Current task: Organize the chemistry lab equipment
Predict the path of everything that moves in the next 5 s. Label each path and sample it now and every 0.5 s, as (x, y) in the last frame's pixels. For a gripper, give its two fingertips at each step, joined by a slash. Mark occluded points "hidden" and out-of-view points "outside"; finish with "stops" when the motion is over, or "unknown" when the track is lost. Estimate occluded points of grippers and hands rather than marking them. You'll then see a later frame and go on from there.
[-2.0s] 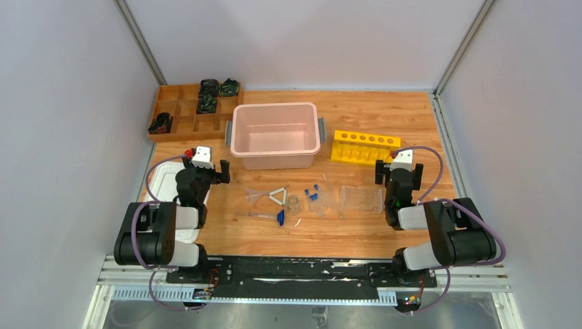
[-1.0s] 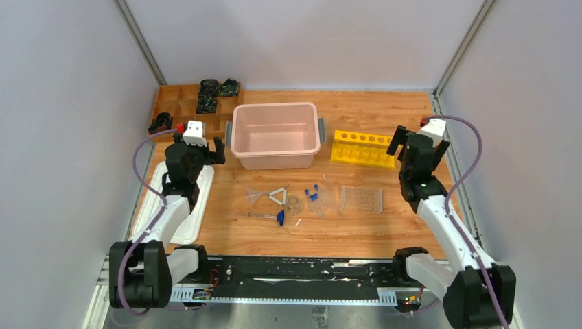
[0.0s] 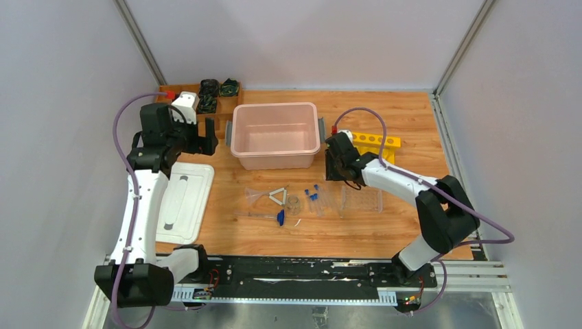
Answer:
clear glass test tube: (327, 189) (329, 191) (331, 196) (328, 188) (318, 174) (275, 150) (268, 149) (266, 155) (266, 160) hidden hidden
robot's left gripper: (190, 136)/(217, 140) (192, 139)/(219, 146) (201, 139)/(225, 147) (205, 120)/(229, 129) (246, 147)/(264, 161) (262, 154)/(277, 167) (269, 154)/(274, 158) (269, 158)/(271, 161) (267, 160)/(269, 163) (251, 144)/(270, 160) (239, 149)/(261, 164)
robot's right gripper: (328, 175)/(337, 174) (328, 181)/(332, 182) (328, 183)/(334, 183) (332, 180)/(335, 181) (318, 144)/(321, 145) (271, 132)/(274, 133) (267, 128)/(270, 128) (265, 124)/(281, 125) (261, 140)/(265, 140) (323, 112)/(327, 112) (371, 109)/(375, 109)

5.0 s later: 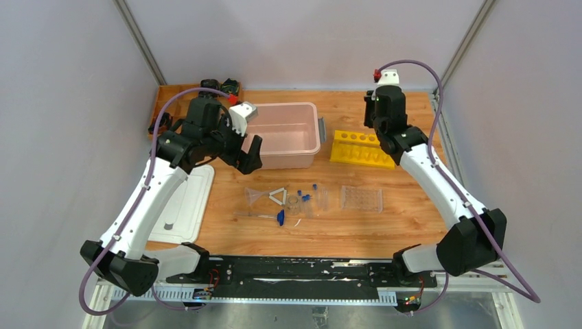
robot's left gripper: (241, 149)/(262, 164) (234, 151)/(256, 166) (234, 150)/(256, 166) (233, 149)/(255, 165) (231, 147)/(254, 164) (230, 147)/(253, 163) stops
robot's right gripper: (370, 109)/(375, 109) (377, 109)/(382, 109) (376, 112)/(380, 113) (375, 112)/(380, 112) (377, 121)/(381, 121) (385, 121)/(390, 122) (379, 130)/(384, 130) (375, 136)/(379, 137) (372, 134)/(376, 134) (361, 132)/(378, 133) (377, 101)/(389, 104)

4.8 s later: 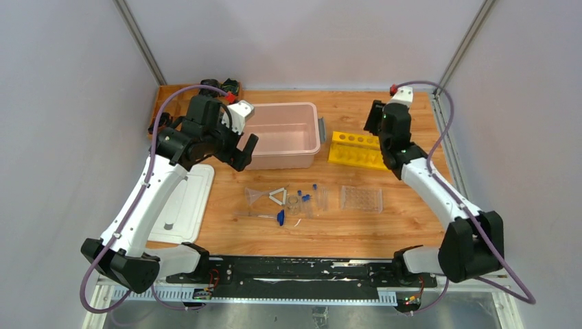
clear glass test tube: (321, 200) (321, 200) (321, 200) (321, 200) (321, 200) (321, 200) (318, 176) (283, 154) (265, 149) (261, 148) (256, 152)
robot's left gripper: (228, 144)/(251, 160) (227, 143)/(251, 159) (223, 142)/(247, 157) (222, 141)/(247, 157) (222, 141)/(246, 157) (222, 141)/(247, 157) (228, 144)/(251, 159) (246, 150)/(264, 164) (256, 152)/(268, 163) (262, 155)/(264, 157) (259, 159)/(261, 161)
robot's right gripper: (371, 115)/(386, 118) (339, 136)/(344, 136) (323, 181)/(325, 181) (323, 189)/(325, 189) (322, 192)/(324, 192) (321, 190)/(322, 190) (321, 169)/(321, 169) (285, 150)/(285, 150) (262, 140)/(262, 140) (259, 142)/(259, 142) (253, 135)/(264, 134)

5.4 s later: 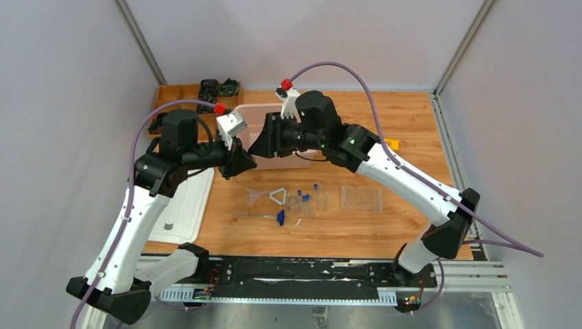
robot's left gripper: (255, 161)/(257, 163) (253, 161)/(257, 167) (243, 148)/(262, 166) (236, 149)/(257, 164) stops
robot's right gripper: (249, 151)/(257, 149) (253, 150)/(253, 150) (332, 132)/(333, 132) (352, 132)/(352, 132) (352, 135)/(353, 135) (352, 135)/(353, 135) (353, 139)/(353, 139) (356, 138)/(357, 138) (353, 142)/(354, 142) (351, 143)/(352, 143) (349, 148)/(349, 148)

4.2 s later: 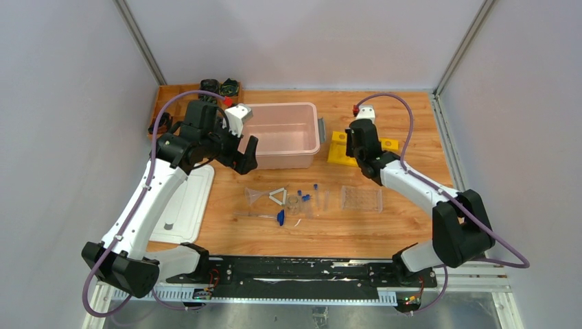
clear glass test tube: (326, 200) (326, 200) (326, 200) (326, 200) (326, 200) (326, 200) (326, 200) (326, 200) (326, 200) (326, 200) (323, 180)
robot's right gripper: (352, 142)/(353, 142) (350, 144)/(350, 144) (350, 149)/(351, 148) (353, 136)/(354, 136) (351, 140)/(352, 140) (351, 144)/(352, 144) (348, 147)/(355, 147) (336, 157)/(341, 157) (326, 190)/(331, 190) (324, 196)/(328, 196) (327, 182)/(327, 182)

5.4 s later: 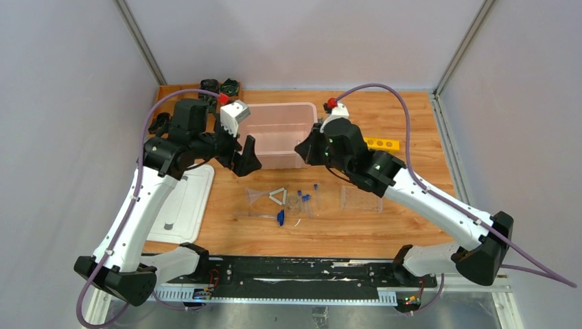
clear glass test tube: (297, 154) (262, 149) (259, 148) (257, 150) (253, 156) (284, 148) (351, 141) hidden hidden hidden hidden
robot's left gripper: (242, 148)/(261, 165) (253, 151)/(266, 163) (259, 155)/(264, 159) (260, 159)/(261, 160) (256, 164)/(257, 165) (252, 158)/(261, 172) (240, 151)/(259, 170) stops
robot's right gripper: (298, 148)/(298, 148) (262, 144)/(262, 144) (258, 142)/(258, 142) (255, 140)/(268, 140) (250, 150)/(257, 149) (256, 150)/(258, 150) (352, 130)/(354, 130) (390, 143)/(392, 143) (385, 138)/(387, 139) (385, 144)/(387, 145) (385, 144)/(387, 144)

